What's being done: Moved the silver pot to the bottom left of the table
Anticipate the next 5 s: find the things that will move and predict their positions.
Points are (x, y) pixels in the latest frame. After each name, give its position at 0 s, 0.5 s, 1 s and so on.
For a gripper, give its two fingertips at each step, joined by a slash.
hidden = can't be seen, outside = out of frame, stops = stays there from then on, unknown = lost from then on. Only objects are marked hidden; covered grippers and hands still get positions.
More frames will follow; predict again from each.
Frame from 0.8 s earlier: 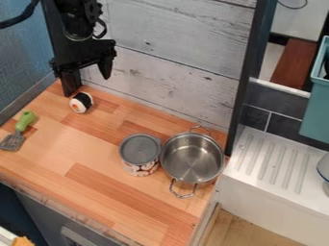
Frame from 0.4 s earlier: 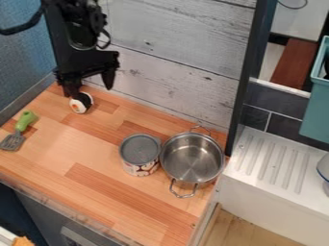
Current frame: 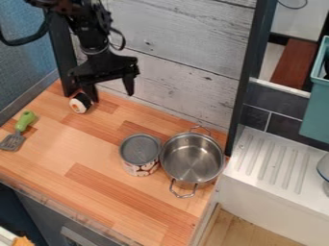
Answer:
silver pot: (192, 161) (192, 161) (192, 161) (192, 161) (192, 161) (192, 161) (192, 161) (195, 157) (194, 155) (179, 142) (143, 121)
black robot gripper: (96, 102)/(131, 96) (118, 106)/(149, 107) (141, 118)/(172, 124) (164, 130)/(195, 141) (187, 142)/(218, 158) (196, 159)/(227, 175) (205, 170)/(228, 181) (214, 174)/(224, 180) (214, 171)/(222, 176) (201, 152)/(207, 156) (168, 127)/(174, 130)

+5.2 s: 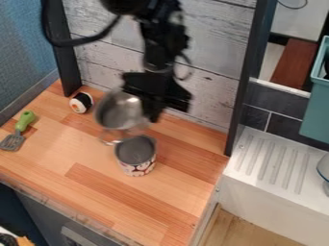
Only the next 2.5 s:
silver pot: (122, 114) (80, 127) (55, 139) (55, 147) stops
black robot gripper: (148, 120)/(154, 122) (106, 130)/(113, 132) (81, 140)/(88, 141) (78, 146)/(89, 147) (71, 145)/(98, 145) (65, 144)/(101, 145)

